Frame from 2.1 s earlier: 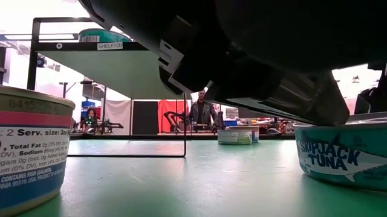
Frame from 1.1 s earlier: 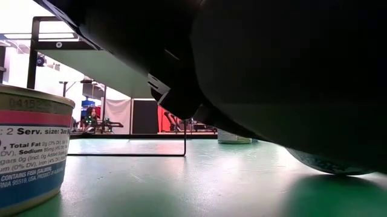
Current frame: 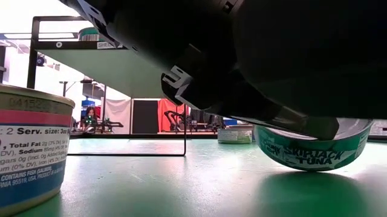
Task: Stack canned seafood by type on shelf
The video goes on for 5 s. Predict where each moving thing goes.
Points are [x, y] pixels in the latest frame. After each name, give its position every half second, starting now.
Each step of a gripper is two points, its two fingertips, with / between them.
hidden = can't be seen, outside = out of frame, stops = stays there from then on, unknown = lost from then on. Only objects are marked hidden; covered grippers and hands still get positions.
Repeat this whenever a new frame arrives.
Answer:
teal skipjack tuna can: [313, 137] [317, 100] [320, 63] [323, 25] [309, 1] [304, 1] [274, 7] hidden hidden hidden hidden
robot's left gripper: [322, 106]/[322, 106] [324, 105]/[324, 105] outside outside outside outside outside outside outside outside outside
robot's right gripper: [339, 74]/[316, 120] [331, 99]/[313, 129] [328, 83]/[316, 101] [340, 2]/[323, 28] outside outside outside/[265, 11] outside outside outside outside

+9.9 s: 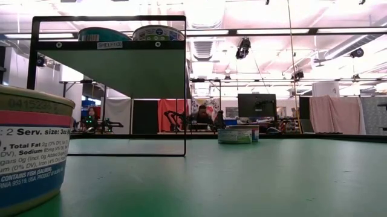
teal skipjack tuna can: hidden hidden [142, 0] [134, 0] [125, 2] [116, 4] [112, 7] [114, 13] [115, 14] [118, 16] [118, 16]
robot's right gripper: outside outside outside outside outside outside [132, 7]/outside [136, 17]/[132, 5] [137, 19]/[132, 5] [137, 20]/[131, 3] [137, 21]/[130, 1]

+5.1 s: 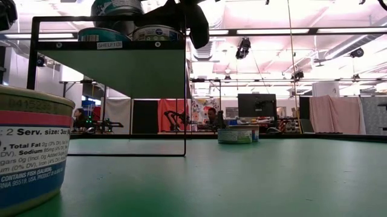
robot's left gripper: outside outside outside outside outside outside [61, 6]/[61, 6] [73, 30]/[73, 30] [78, 37]/[78, 37] [80, 42]/[80, 42] [80, 43]/[80, 43]

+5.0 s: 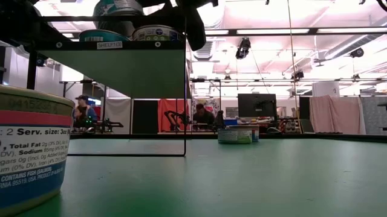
robot's left gripper: [80, 43]/[80, 43] [80, 43]/[80, 43] [81, 39]/[81, 39] [81, 39]/[81, 39] [81, 39]/[81, 39] [81, 39]/[81, 39] [81, 39]/[81, 39] [81, 39]/[81, 39] [81, 39]/[81, 39] [81, 37]/[81, 37] [77, 22]/[77, 22]
robot's right gripper: [136, 23]/[131, 6] [136, 23]/[130, 5] [135, 22]/[131, 6] [134, 20]/[131, 3] [131, 11]/outside [129, 3]/outside [129, 6]/outside [130, 11]/[136, 8] [128, 6]/[137, 9] [131, 11]/[138, 12] [132, 15]/[139, 15]

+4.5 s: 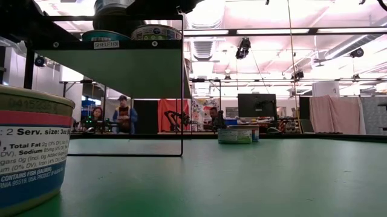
teal skipjack tuna can: [120, 17] [120, 19] [119, 22] [119, 23] [119, 23] [119, 23] [119, 23] [117, 23] [115, 24] [112, 25] [109, 27]
robot's left gripper: [81, 37]/[81, 37] [77, 22]/[77, 22] [74, 15]/[74, 15] [74, 18]/[74, 18] [74, 17]/[74, 17] [74, 21]/[74, 21] [74, 22]/[74, 22] [74, 22]/[74, 22] [74, 22]/[74, 22] [70, 9]/[70, 9] outside
robot's right gripper: [131, 11]/[138, 12] [132, 15]/[139, 15] outside/[142, 1] outside [156, 15]/[156, 15] [151, 25]/[151, 25] [150, 25]/[150, 25] [149, 23]/[149, 23] [145, 27]/[145, 27] [157, 4]/[157, 5] outside

